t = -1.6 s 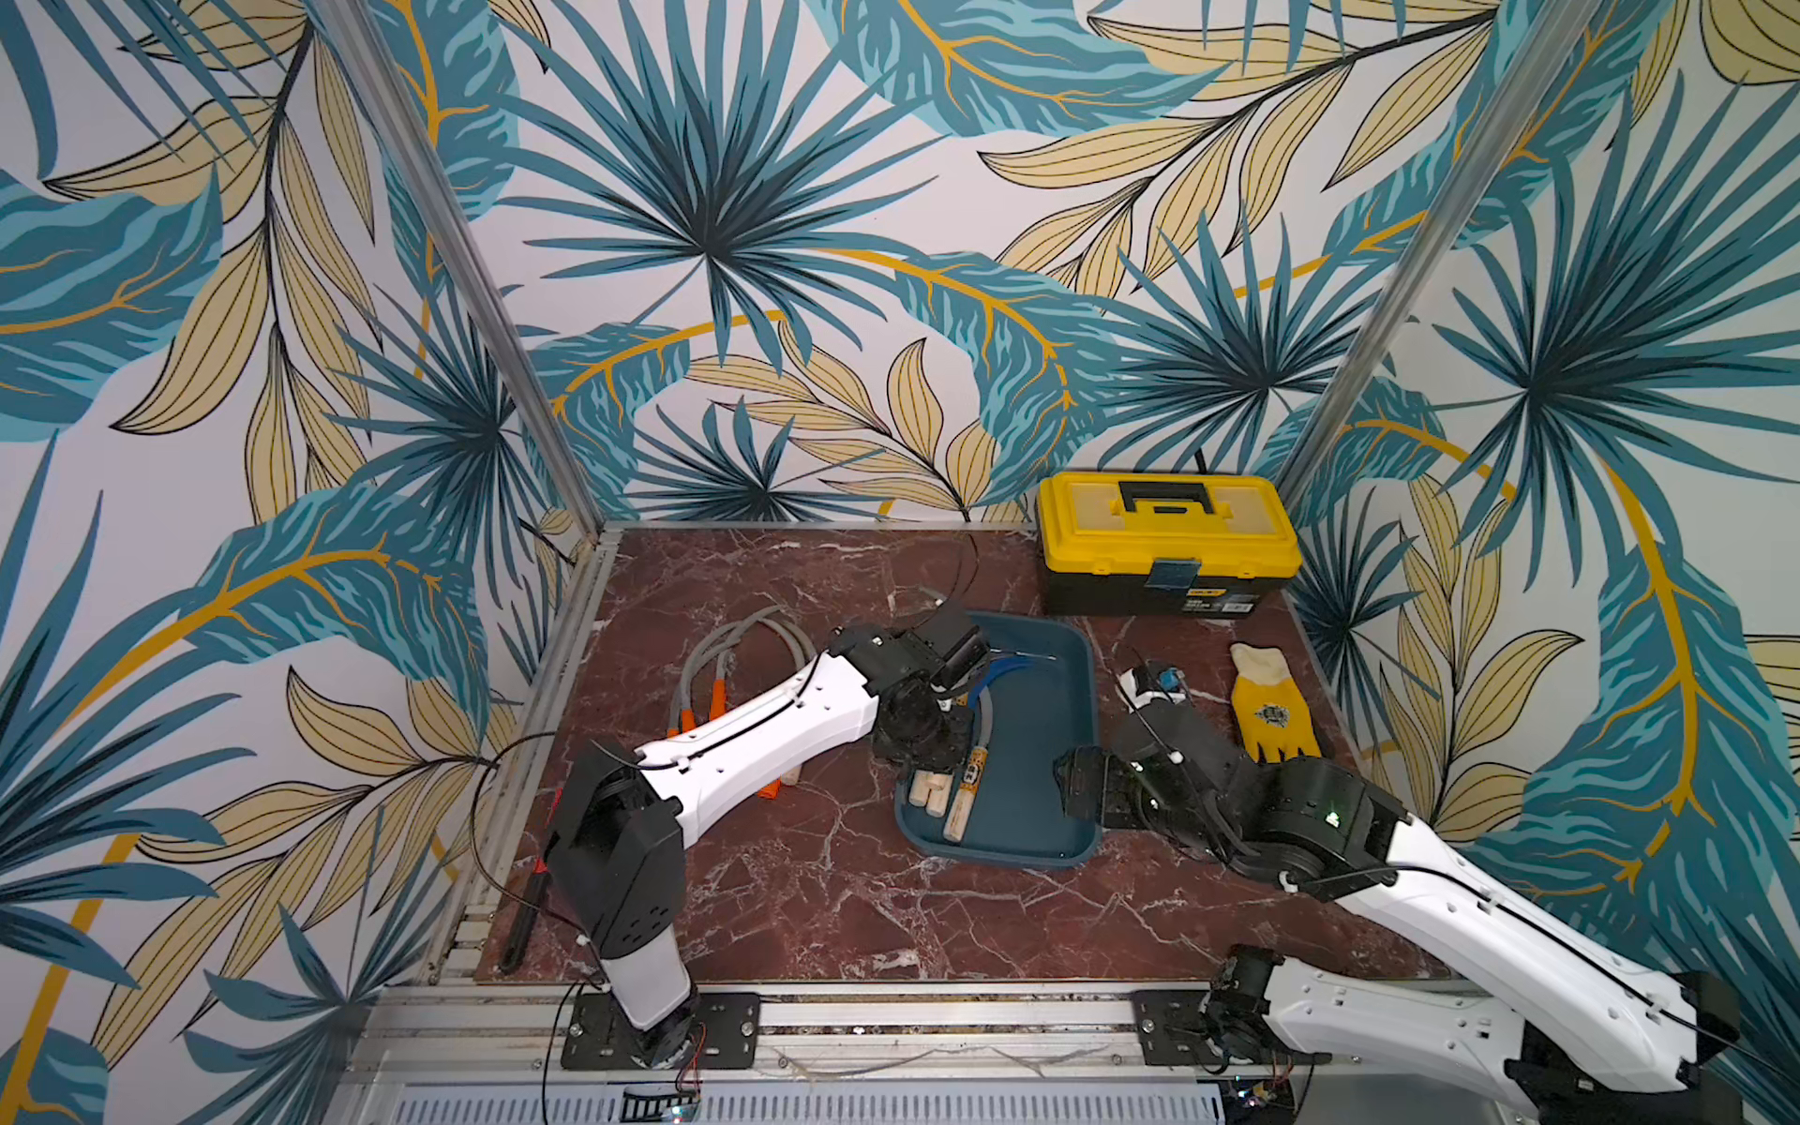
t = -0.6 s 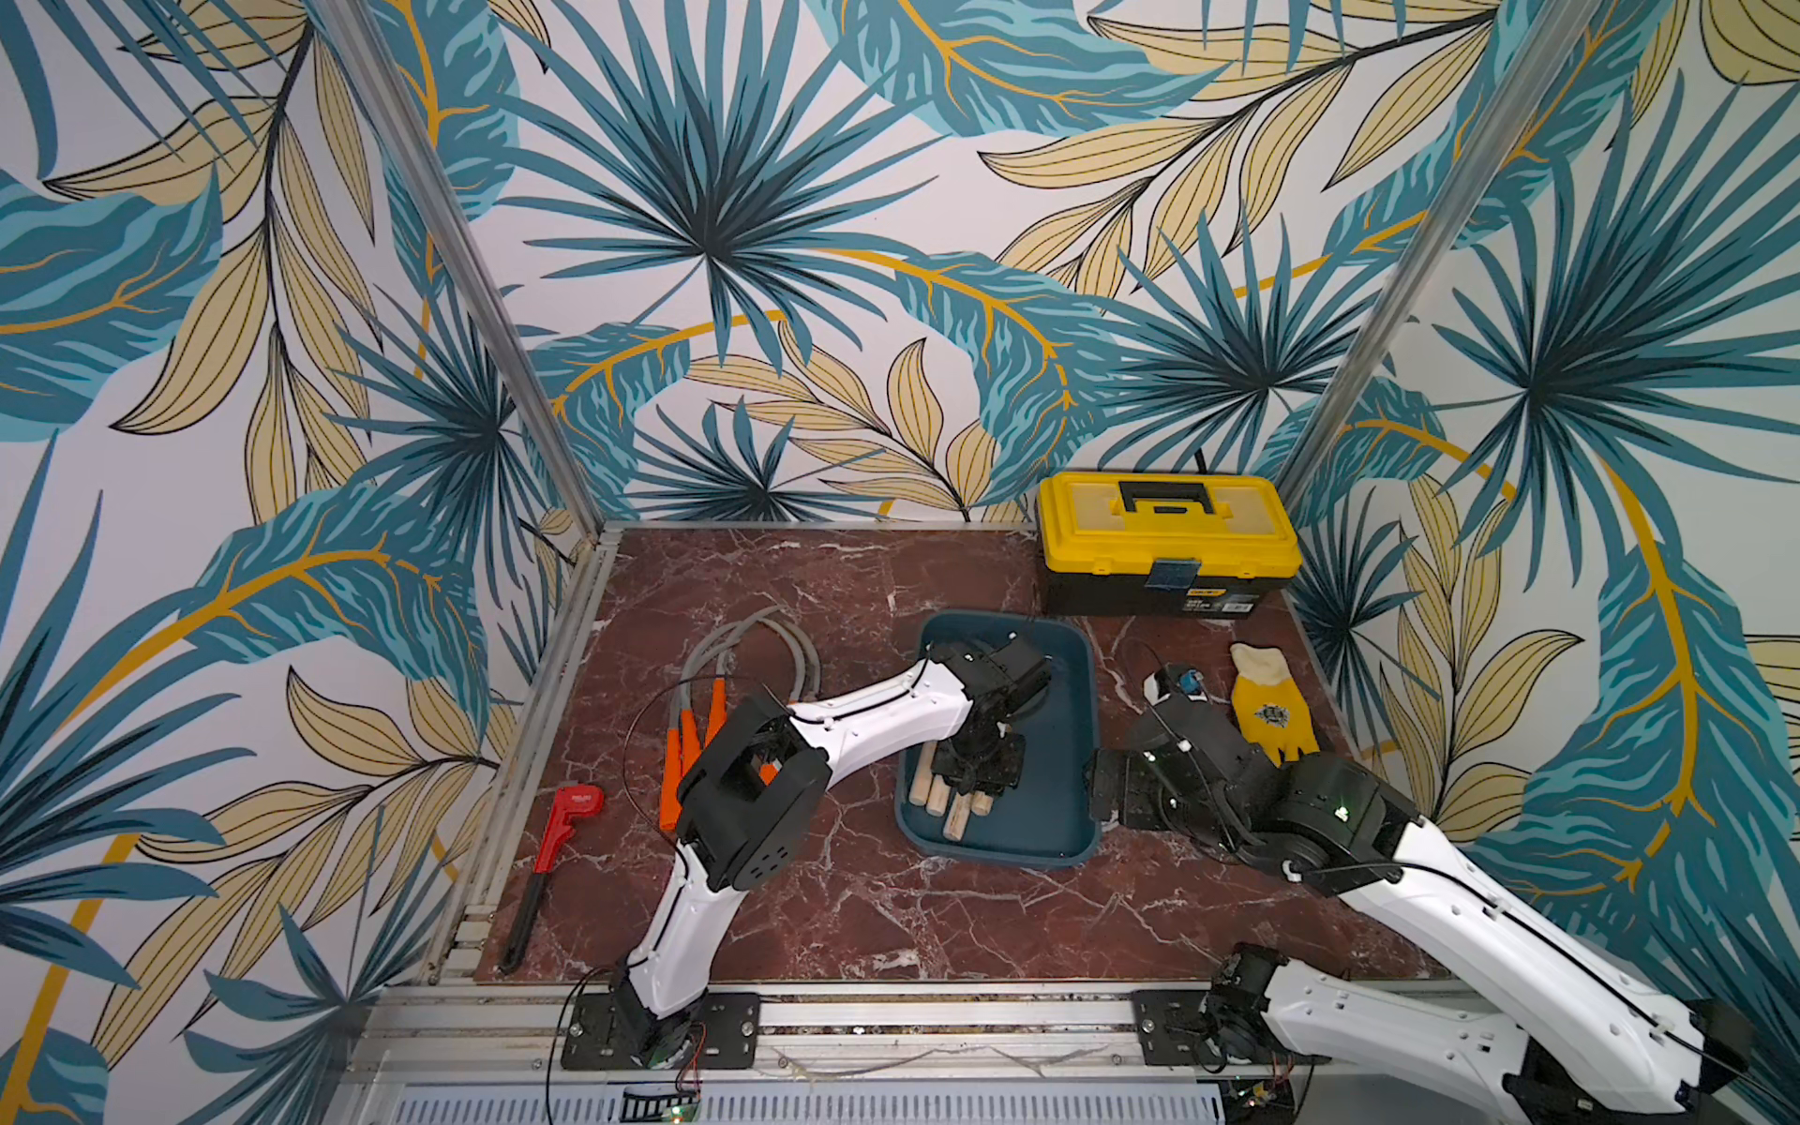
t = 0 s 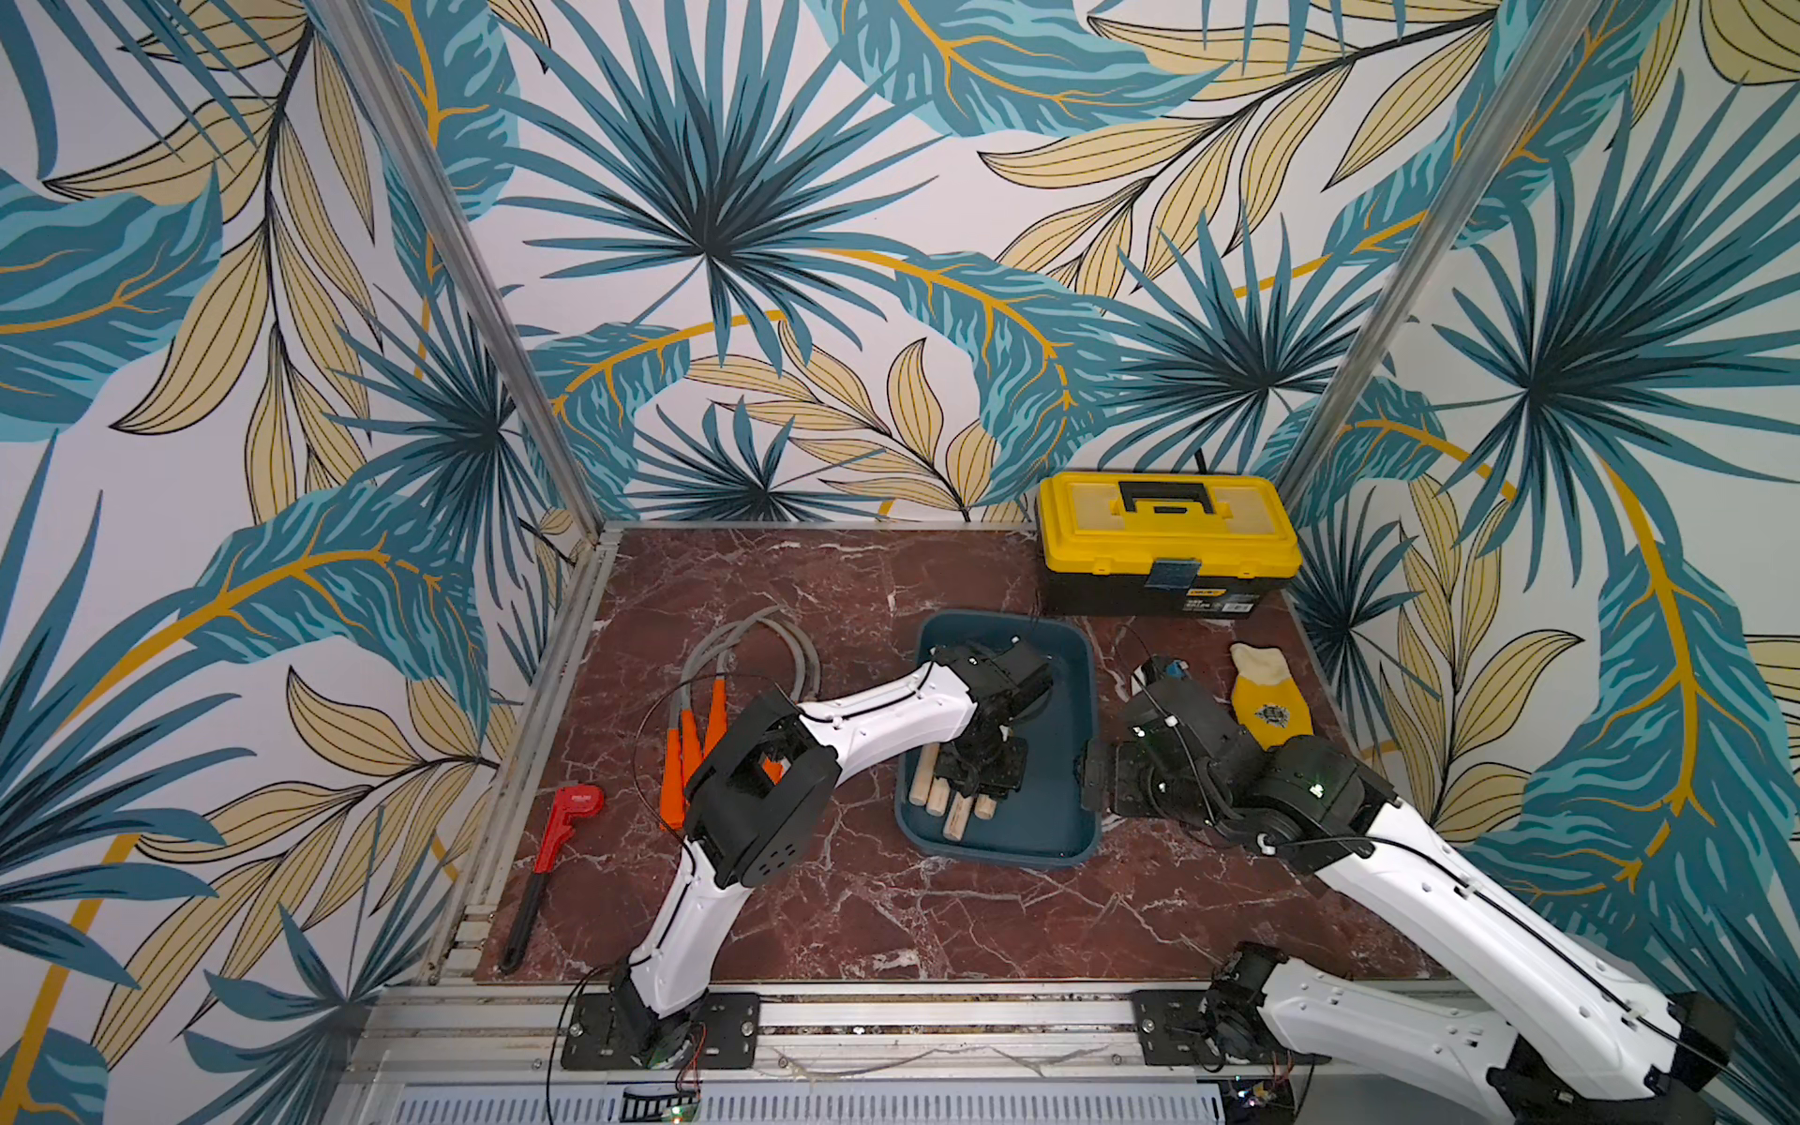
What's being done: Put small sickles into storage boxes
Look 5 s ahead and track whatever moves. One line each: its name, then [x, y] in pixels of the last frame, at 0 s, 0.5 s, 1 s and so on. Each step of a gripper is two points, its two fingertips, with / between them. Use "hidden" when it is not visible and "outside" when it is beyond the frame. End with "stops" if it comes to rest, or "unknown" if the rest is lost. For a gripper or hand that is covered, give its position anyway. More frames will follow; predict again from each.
sickle with plain wooden handle: [796, 695] [796, 695] [796, 695] [796, 695] [796, 695] [797, 695] [800, 695] [815, 691] [829, 691] [841, 686] [855, 681]
robot's left gripper: [982, 793]/[1000, 796] [978, 773]/[1030, 781] [947, 728]/[1020, 733] [883, 714]/[955, 716] [828, 722]/[900, 720] [795, 737]/[865, 730] [788, 753]/[855, 745] [817, 750]/[835, 748] [828, 748]/[841, 746] [843, 743]/[857, 741] [855, 733]/[870, 732]
robot's right gripper: [1077, 766]/[1160, 771] [1070, 763]/[1153, 768] [1030, 724]/[1108, 730] [977, 705]/[1054, 708] [923, 711]/[998, 708] [895, 722]/[969, 717] [888, 719]/[961, 707] [902, 710]/[974, 699] [913, 703]/[985, 694] [931, 711]/[1003, 702] [959, 717]/[1033, 714]

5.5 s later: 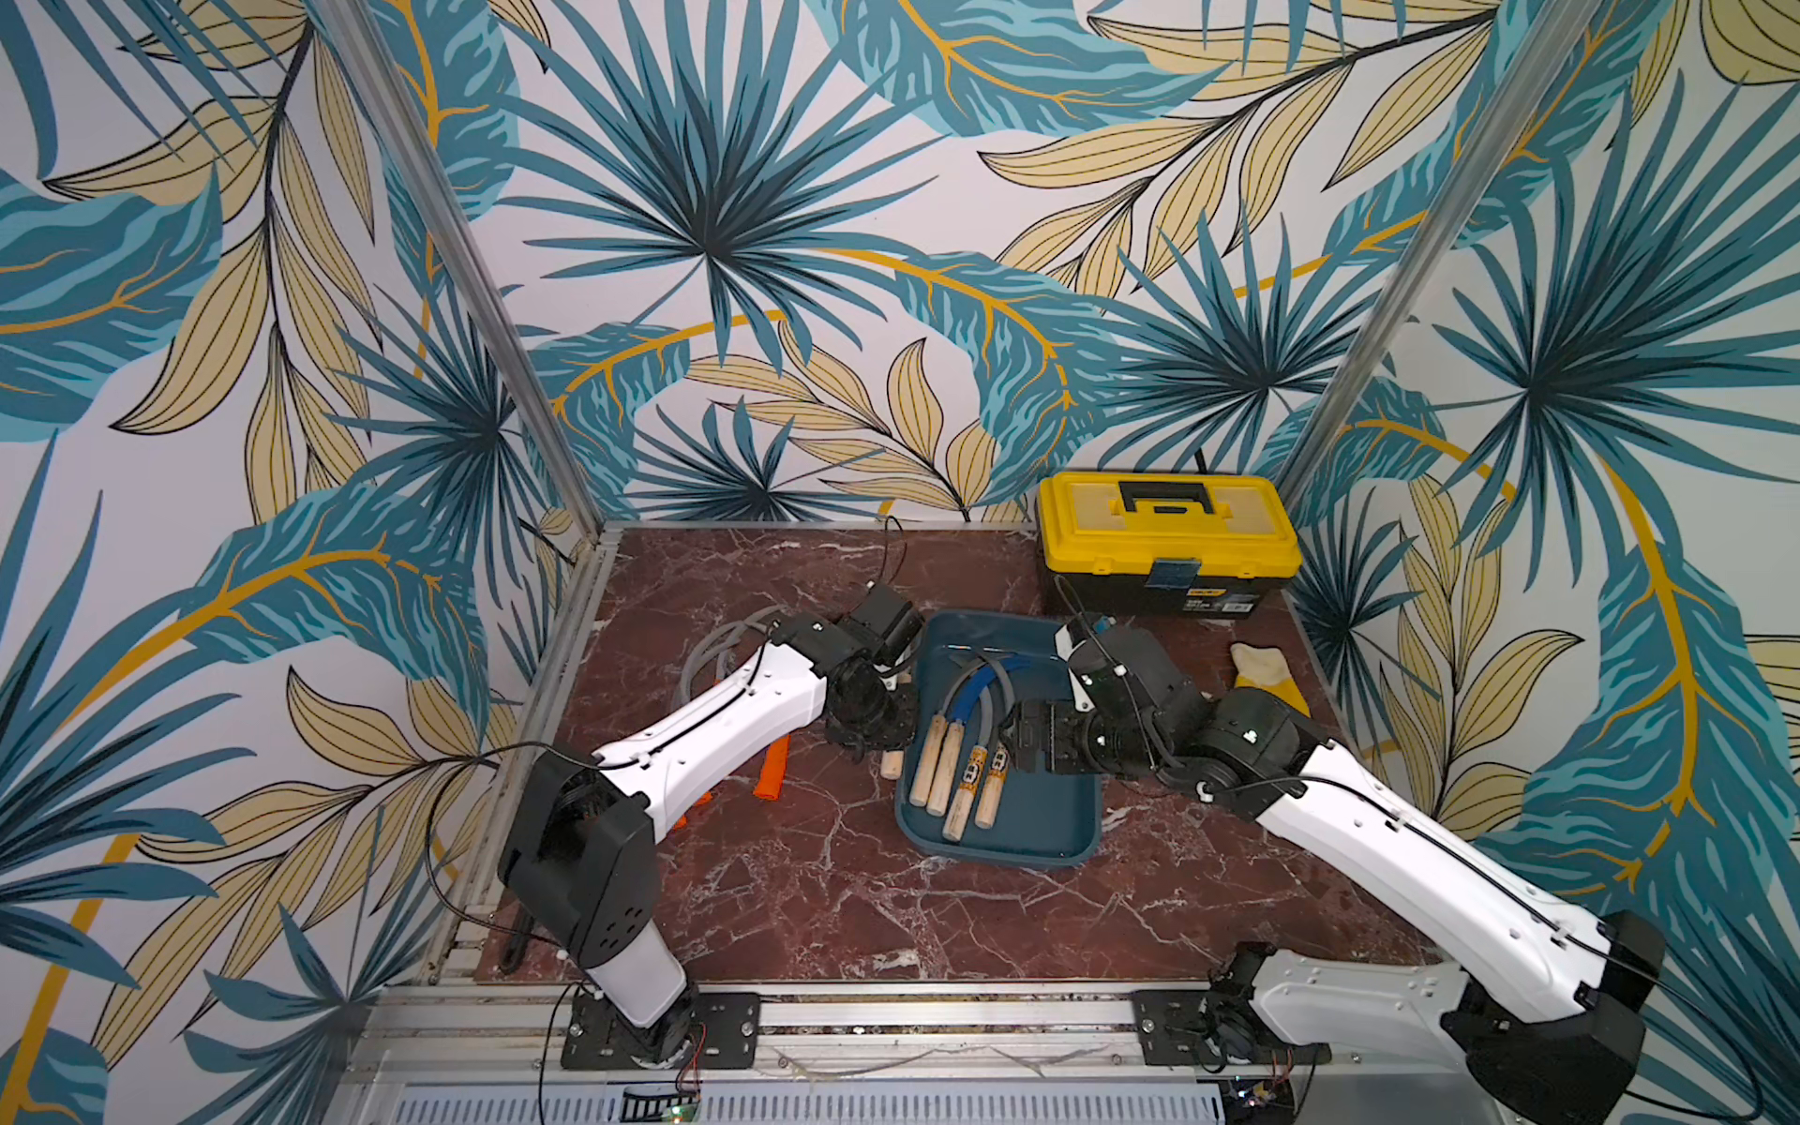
sickle with plain wooden handle: [892, 692] [936, 716] [979, 727] [997, 736] [1008, 746] stops
robot's left gripper: [892, 743]/[907, 743] [940, 765]/[956, 766] [977, 780]/[992, 783] [997, 790]/[1012, 793] [1006, 801]/[1020, 804] [1004, 795]/[1034, 802] [991, 770]/[1063, 786] [968, 732]/[1042, 744] [917, 713]/[991, 721] [865, 708]/[938, 712] [812, 724]/[885, 723]
robot's right gripper: [1001, 731]/[1077, 731] [1039, 747]/[1117, 751] [1073, 761]/[1154, 767] [1091, 774]/[1175, 783] [1094, 776]/[1178, 785] [1093, 777]/[1177, 786] [1082, 772]/[1165, 780] [1053, 752]/[1133, 759] [1012, 735]/[1088, 740] [975, 731]/[1048, 735] [942, 725]/[1012, 729]

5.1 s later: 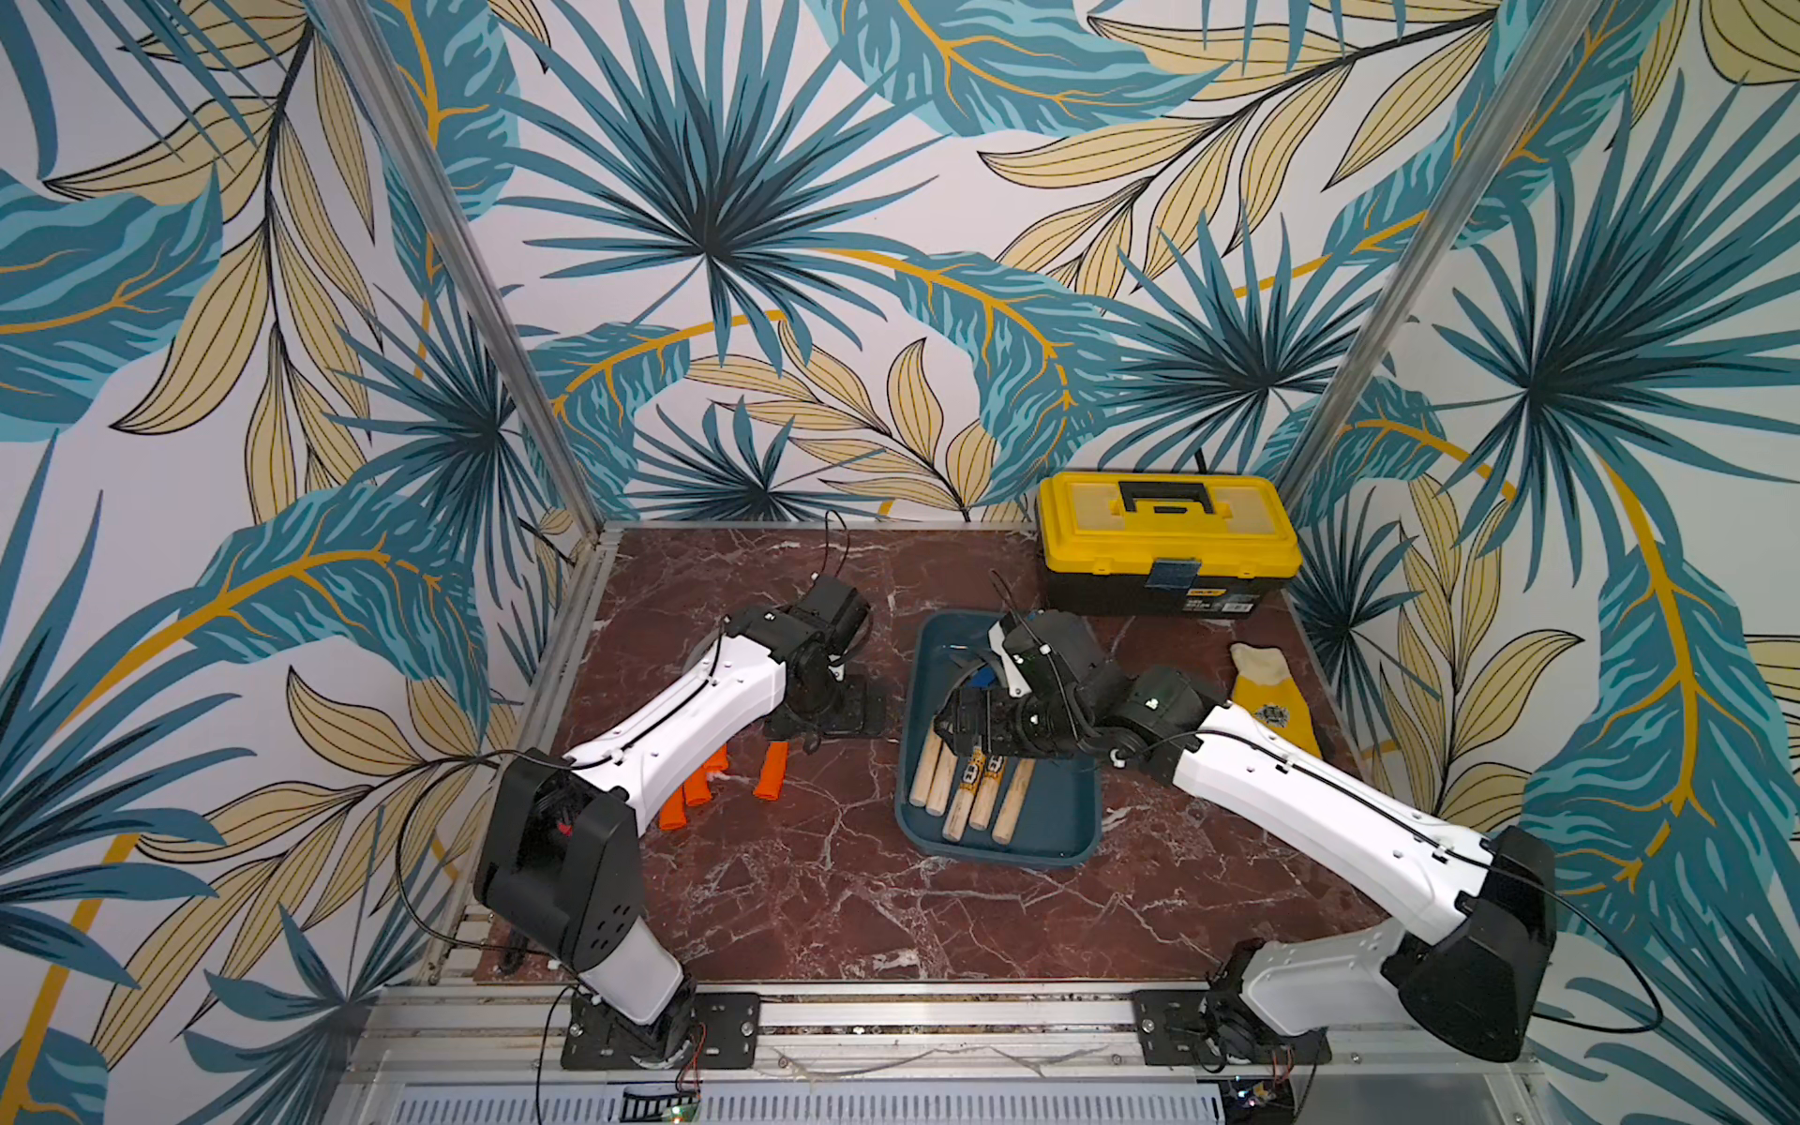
sickle with orange handle: [776, 709] [776, 709] [776, 709] [776, 709] [787, 709] [793, 706] [799, 698] [808, 688] [827, 675] [871, 675] [931, 696]
robot's left gripper: [803, 731]/[875, 729] [773, 759]/[844, 752] [756, 773]/[825, 765] [754, 788]/[819, 783] [774, 791]/[819, 792] [787, 789]/[807, 790] [792, 783]/[812, 784] [805, 767]/[825, 768] [827, 757]/[848, 758] [871, 761]/[893, 763] [931, 787]/[953, 792]
robot's right gripper: [937, 725]/[1007, 729] [918, 726]/[987, 729] [914, 729]/[983, 732] [915, 729]/[984, 732] [919, 732]/[988, 736] [920, 732]/[989, 736] [922, 732]/[991, 734] [931, 730]/[1002, 731] [952, 722]/[1024, 724] [981, 727]/[1055, 729] [1026, 741]/[1103, 744]

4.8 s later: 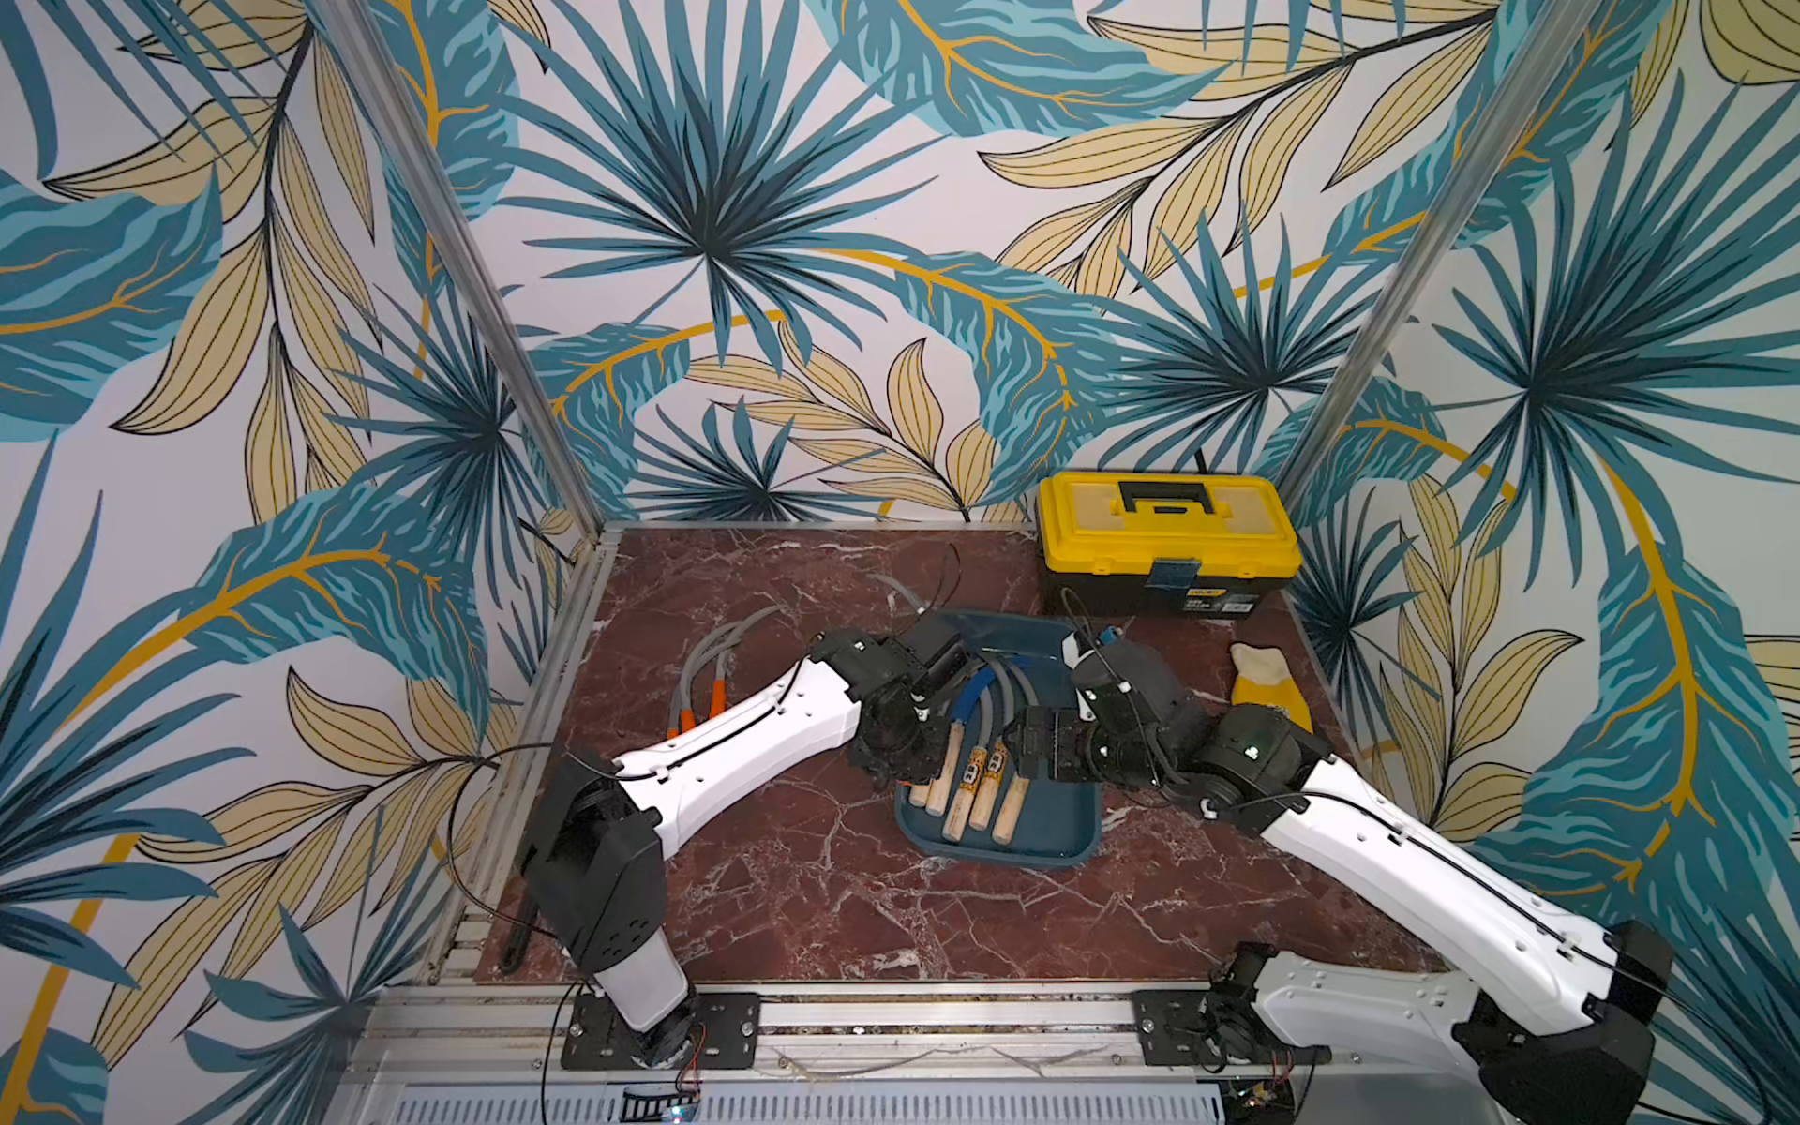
sickle with orange handle: [908, 683] [965, 714] [998, 728] [1023, 739] [1042, 749] stops
robot's left gripper: [906, 772]/[927, 776] [961, 806]/[983, 812] [999, 812]/[1020, 818] [1029, 823]/[1050, 828] [1039, 826]/[1069, 833] [1037, 815]/[1076, 824] [992, 762]/[1066, 773] [929, 739]/[1002, 744] [867, 719]/[940, 718] [811, 726]/[883, 721] [756, 735]/[827, 723]
robot's right gripper: [1006, 735]/[1082, 737] [1056, 748]/[1135, 754] [1097, 766]/[1177, 778] [1117, 775]/[1199, 790] [1120, 779]/[1203, 794] [1115, 778]/[1198, 792] [1077, 762]/[1157, 772] [1029, 738]/[1105, 745] [971, 718]/[1045, 720] [930, 712]/[1000, 712] [903, 713]/[971, 711]

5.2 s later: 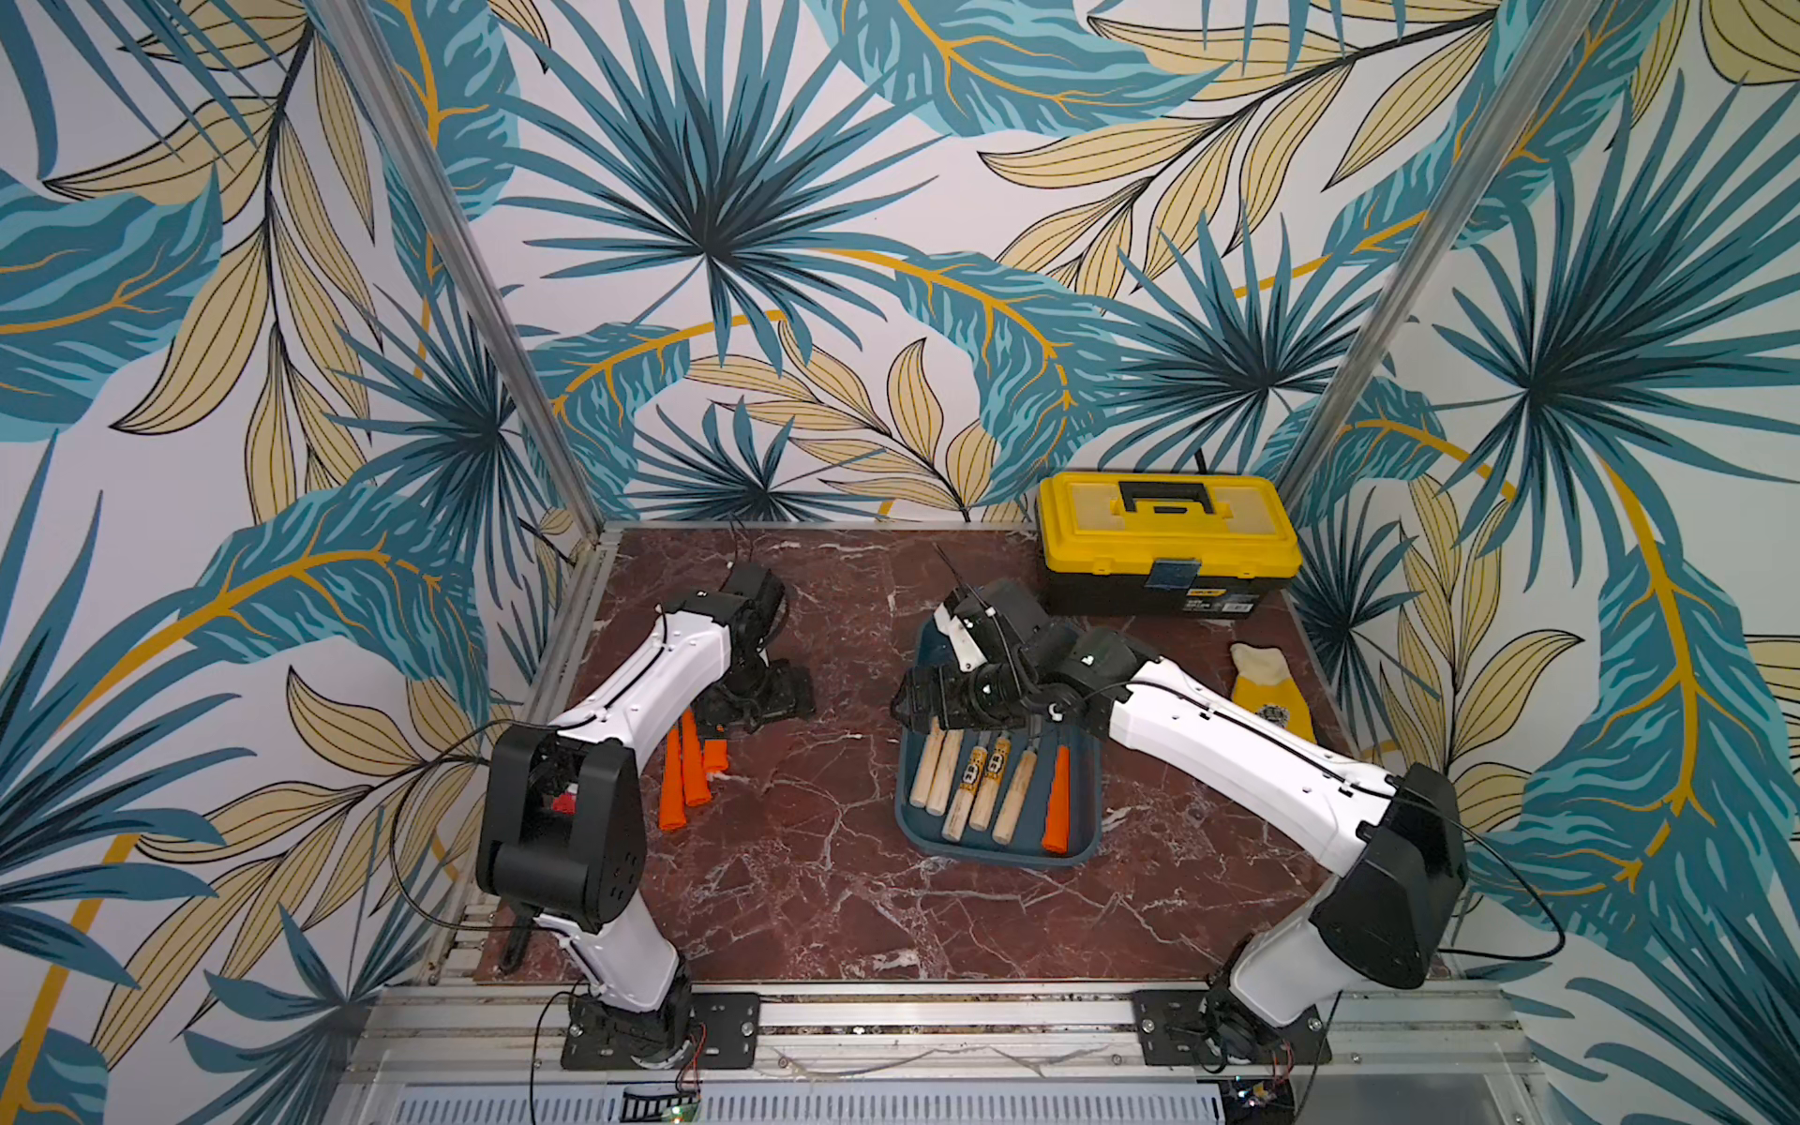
sickle with orange handle: [728, 689] [728, 689] [731, 689] [745, 689] [769, 689] [798, 689] [820, 680] [849, 684] [891, 701] [936, 719] [976, 727]
robot's left gripper: [732, 734]/[803, 717] [702, 744]/[770, 722] [709, 751]/[774, 730] [721, 756]/[762, 745] [750, 754]/[768, 750] [785, 759]/[804, 756] [800, 747]/[819, 743] [826, 757]/[846, 755] [864, 774]/[885, 774] [913, 792]/[934, 795] [953, 796]/[974, 799]
robot's right gripper: [892, 710]/[960, 708] [873, 705]/[939, 697] [884, 699]/[950, 692] [885, 697]/[951, 692] [884, 695]/[950, 692] [897, 700]/[964, 698] [916, 700]/[984, 700] [949, 713]/[1019, 714] [985, 727]/[1056, 732] [1017, 742]/[1090, 749] [1039, 748]/[1114, 755]

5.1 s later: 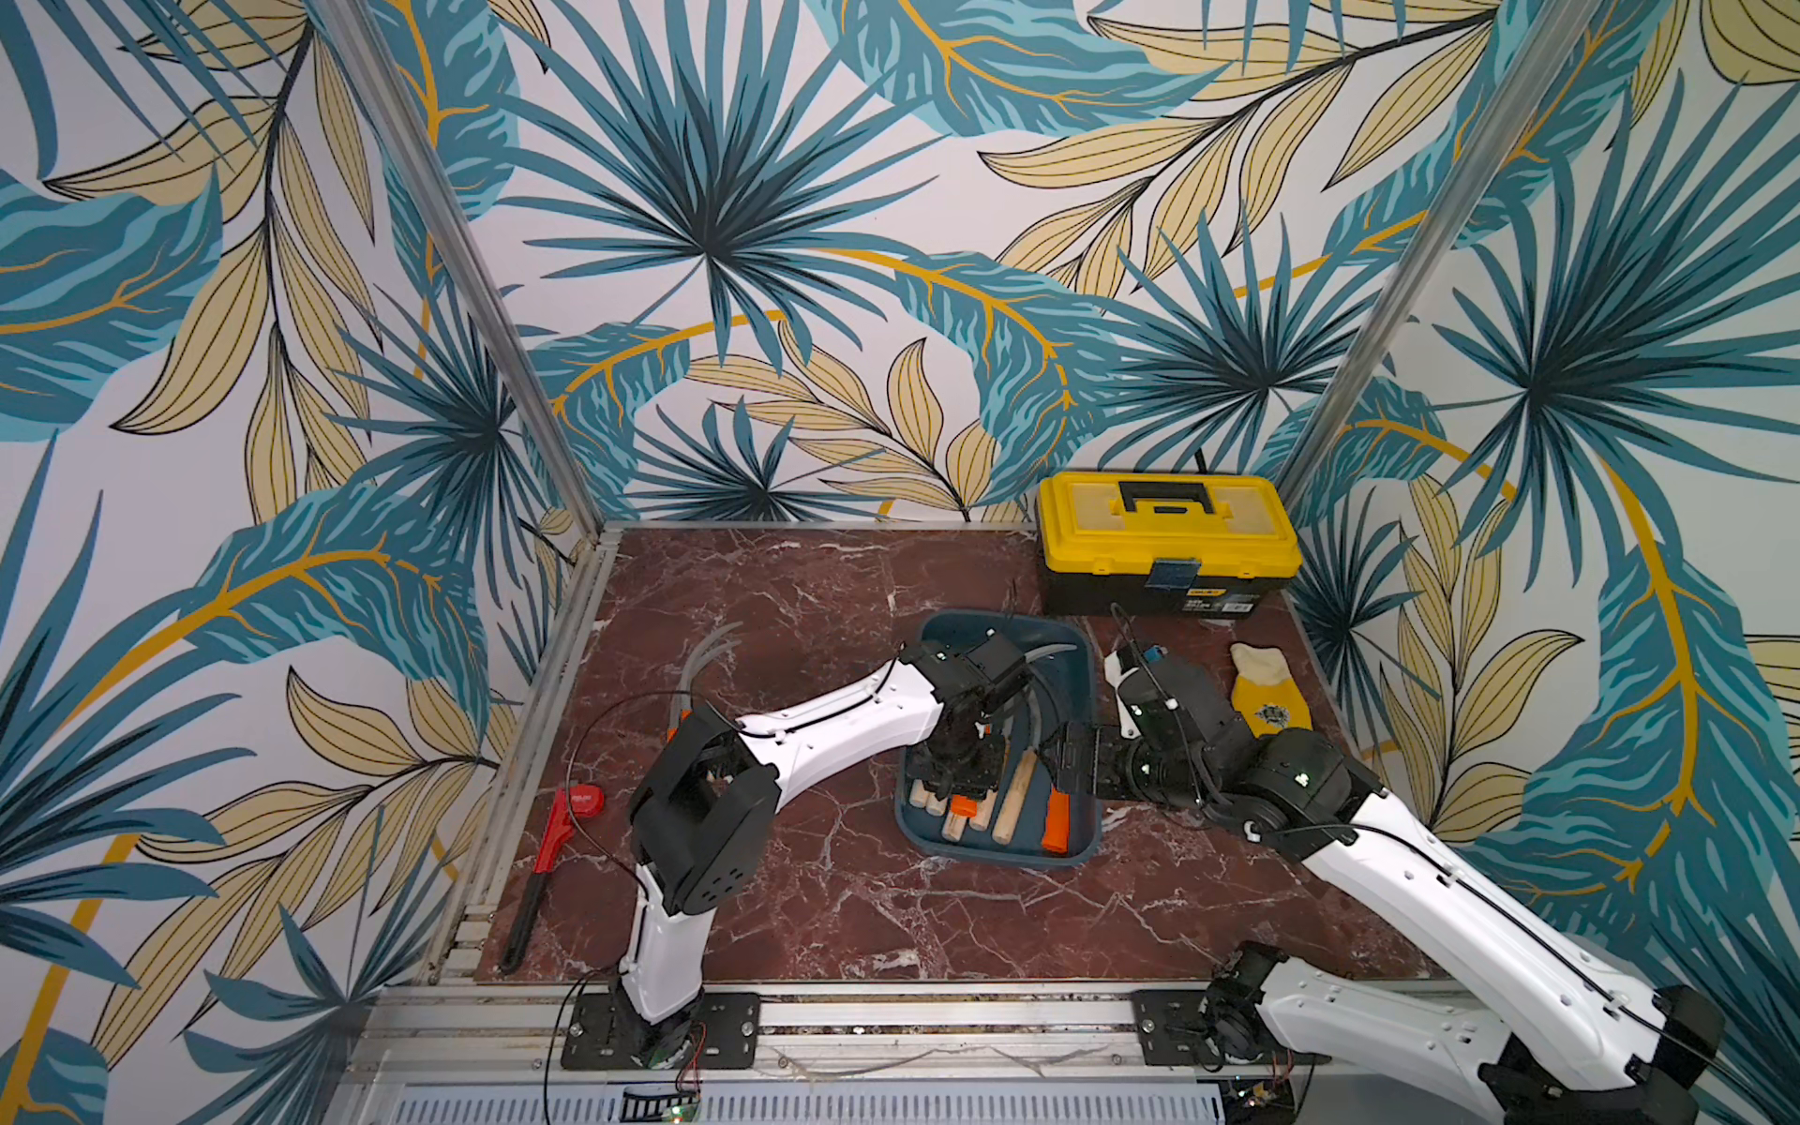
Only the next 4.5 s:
robot's left gripper: [959, 794]/[980, 797] [964, 795]/[987, 800] [949, 789]/[998, 800] [933, 754]/[1006, 767] [867, 728]/[941, 734] [807, 725]/[881, 724] [747, 745]/[820, 732] [700, 768]/[771, 745] [681, 787]/[750, 759] [688, 786]/[751, 762]
robot's right gripper: [1042, 750]/[1117, 757] [1044, 755]/[1120, 762] [1036, 753]/[1113, 759] [1028, 733]/[1102, 740] [992, 718]/[1063, 724] [955, 714]/[1023, 717] [910, 711]/[975, 711] [875, 708]/[936, 707] stops

